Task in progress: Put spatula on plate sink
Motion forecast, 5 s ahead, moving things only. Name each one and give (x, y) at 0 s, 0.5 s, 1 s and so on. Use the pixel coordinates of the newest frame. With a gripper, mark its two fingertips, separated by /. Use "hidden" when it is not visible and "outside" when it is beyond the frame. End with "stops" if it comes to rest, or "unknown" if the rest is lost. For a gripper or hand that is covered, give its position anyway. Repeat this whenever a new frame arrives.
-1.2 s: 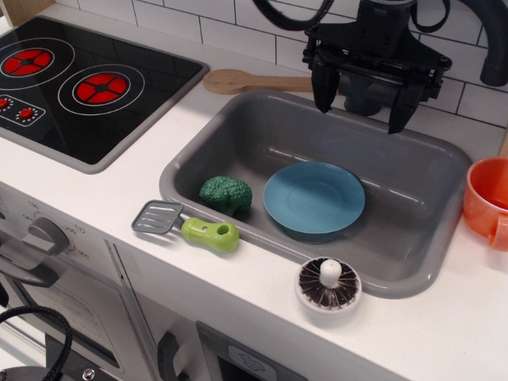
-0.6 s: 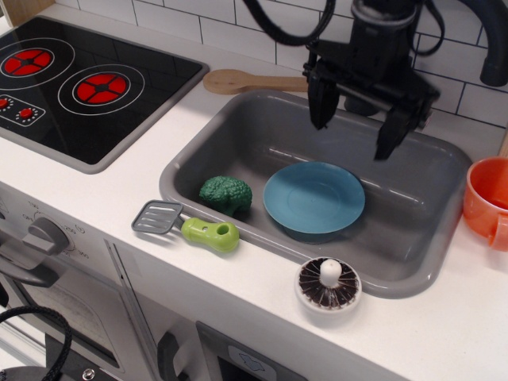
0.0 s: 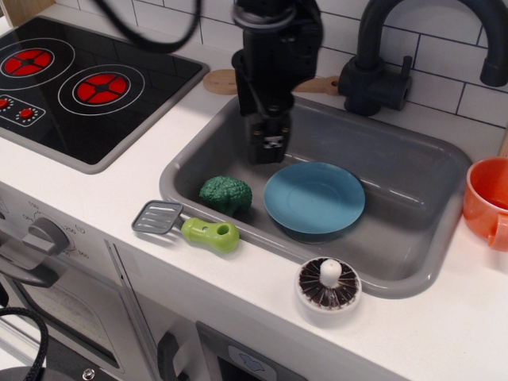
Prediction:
grey spatula with green handle: (187, 227) (187, 227) (187, 227) (187, 227) (187, 227) (187, 225) (186, 224) (214, 190) (262, 161) (304, 172) (310, 182)
black two-finger gripper: (268, 117)/(268, 163) (216, 152)/(182, 201) (221, 189)/(185, 243) (230, 210)/(192, 266) (237, 219)/(201, 274) (236, 228)/(215, 265) (233, 233)/(226, 252) (258, 192)/(255, 211) (298, 155)/(302, 172) (331, 162)/(342, 178) (336, 171)/(346, 187)

